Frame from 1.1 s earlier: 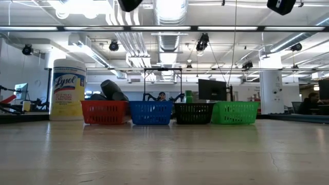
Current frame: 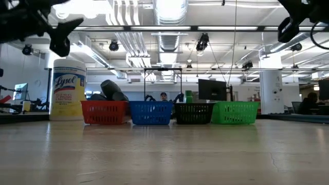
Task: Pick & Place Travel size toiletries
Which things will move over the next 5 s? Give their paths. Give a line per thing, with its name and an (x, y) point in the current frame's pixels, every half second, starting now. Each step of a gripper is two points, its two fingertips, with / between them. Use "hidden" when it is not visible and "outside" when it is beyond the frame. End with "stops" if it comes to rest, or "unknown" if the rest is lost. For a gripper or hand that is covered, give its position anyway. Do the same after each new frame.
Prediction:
robot's left gripper: (87, 27)/(76, 7) (87, 54)/(85, 42) (88, 55)/(86, 44) (88, 56)/(86, 44) (88, 56)/(86, 44) (88, 56)/(86, 44) (88, 56)/(86, 44) (88, 56)/(86, 44) (87, 56)/(85, 47) (84, 52)/(73, 44) (84, 52)/(73, 44)
robot's right gripper: outside outside/(272, 4) outside/(269, 10) (276, 1)/(267, 12) (264, 23)/(256, 32) (263, 33)/(256, 42) (262, 35)/(256, 42) stops

